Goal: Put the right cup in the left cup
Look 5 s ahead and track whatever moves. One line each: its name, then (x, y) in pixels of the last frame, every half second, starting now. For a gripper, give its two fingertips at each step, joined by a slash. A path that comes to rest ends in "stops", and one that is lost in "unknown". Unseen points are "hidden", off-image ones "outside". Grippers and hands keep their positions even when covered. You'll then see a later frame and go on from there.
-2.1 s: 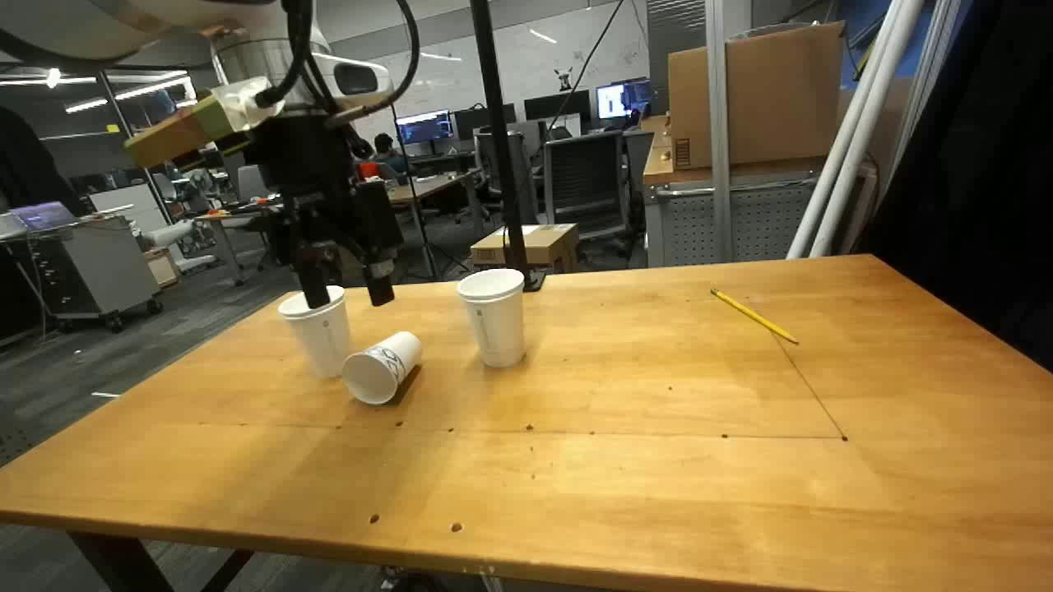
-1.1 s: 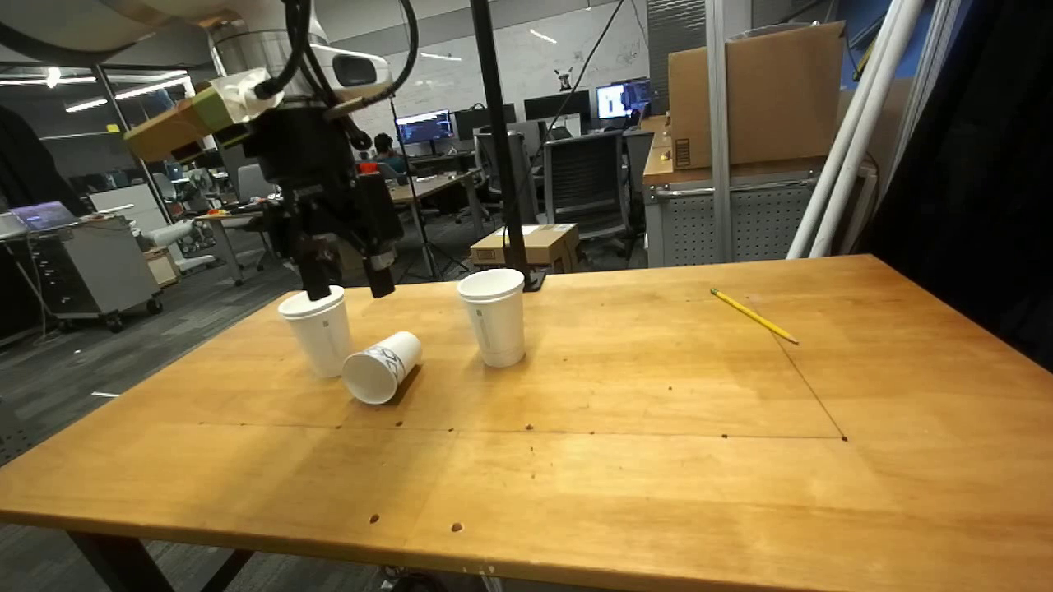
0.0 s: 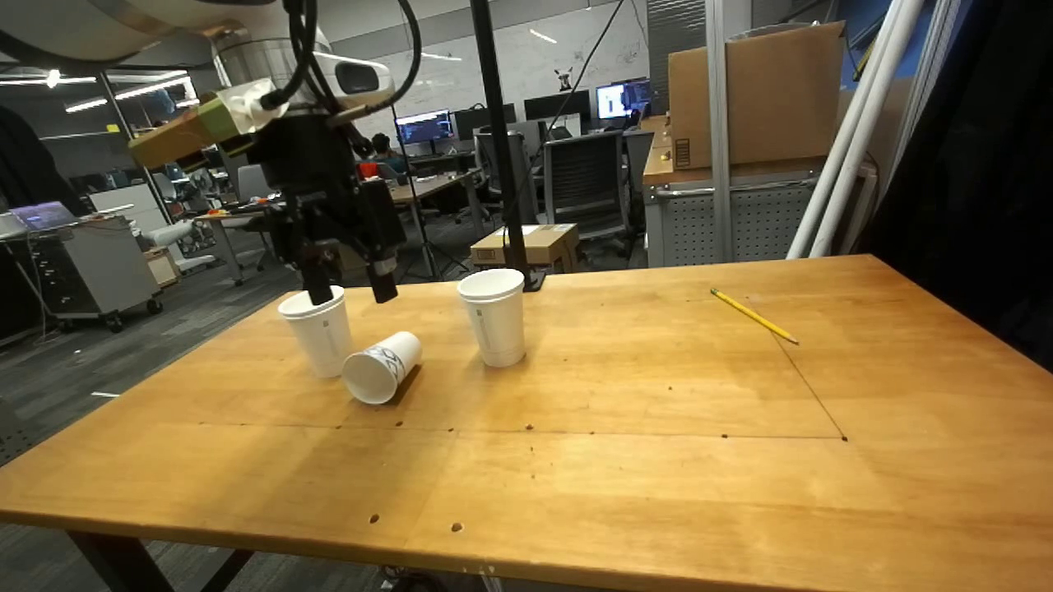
gripper: (387, 299)/(327, 303) (403, 292)/(341, 296) (407, 295)/(344, 300) (464, 229)/(408, 236) (473, 219)/(425, 227) (443, 239)/(400, 248) (473, 274)/(424, 278) (464, 283)/(409, 288) (448, 284)/(391, 293) (496, 264)/(439, 273) (483, 278)/(427, 285)

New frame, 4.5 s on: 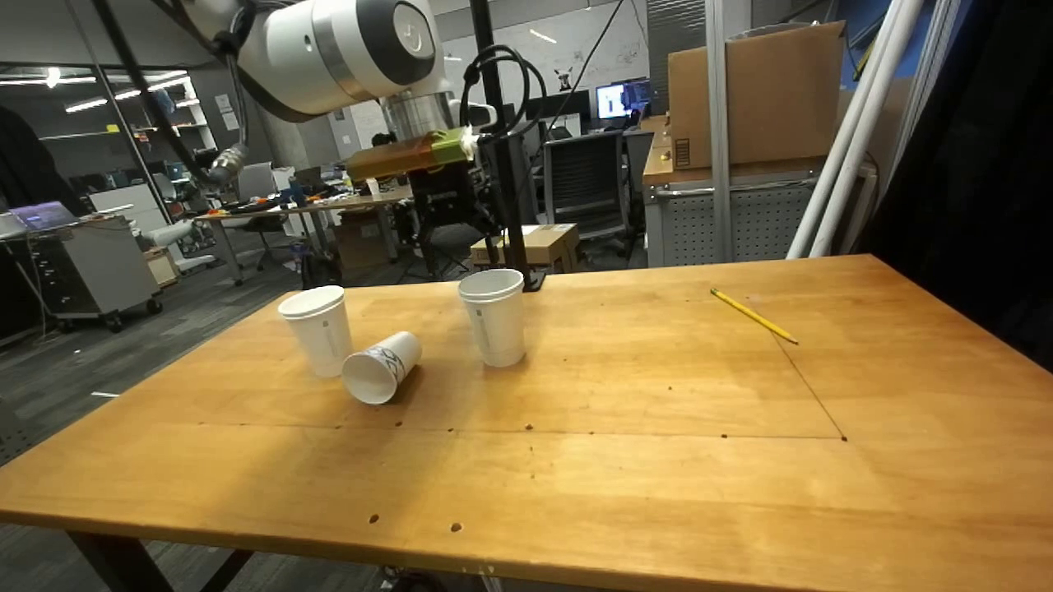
white paper cup stack: (495, 316) (493, 316) (490, 316) (472, 323) (461, 326) (456, 324) (441, 278) (384, 254) (327, 230) (282, 215) (285, 235)
gripper: (494, 264)/(437, 273) (484, 277)/(429, 284) (471, 310)/(414, 315) (460, 344)/(422, 346) (440, 341)/(438, 341) (435, 341)/(435, 341) (421, 293)/(421, 293) (360, 230)/(360, 230) (291, 209)/(291, 209) (259, 230)/(259, 230) (254, 248)/(254, 248)

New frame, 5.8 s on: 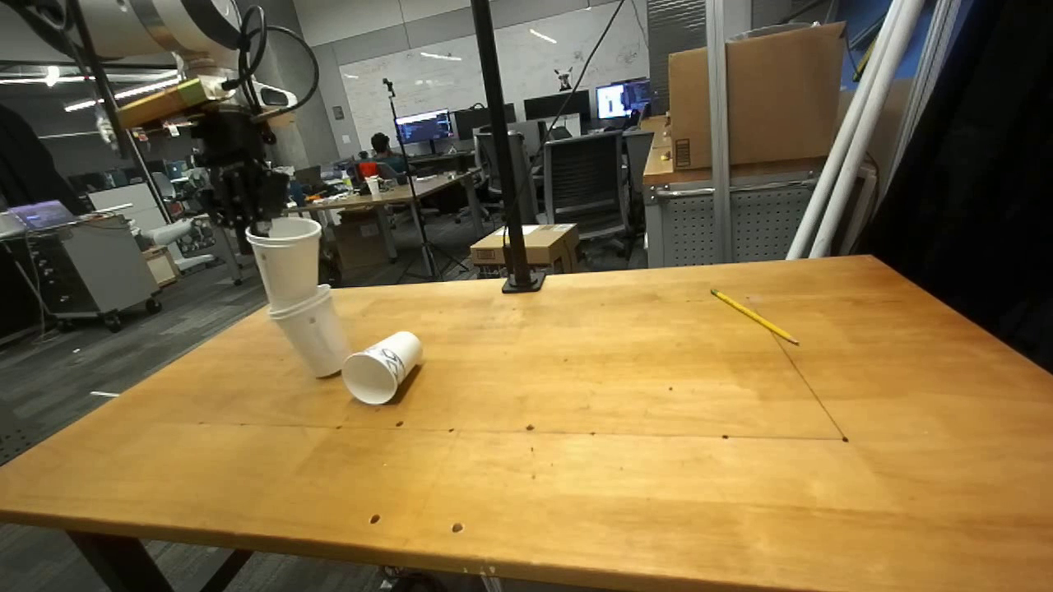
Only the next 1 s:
white paper cup stack: (290, 268) (306, 324) (306, 324)
gripper: (264, 252)/(257, 254) (283, 246)/(245, 256) (301, 227)/(254, 239)

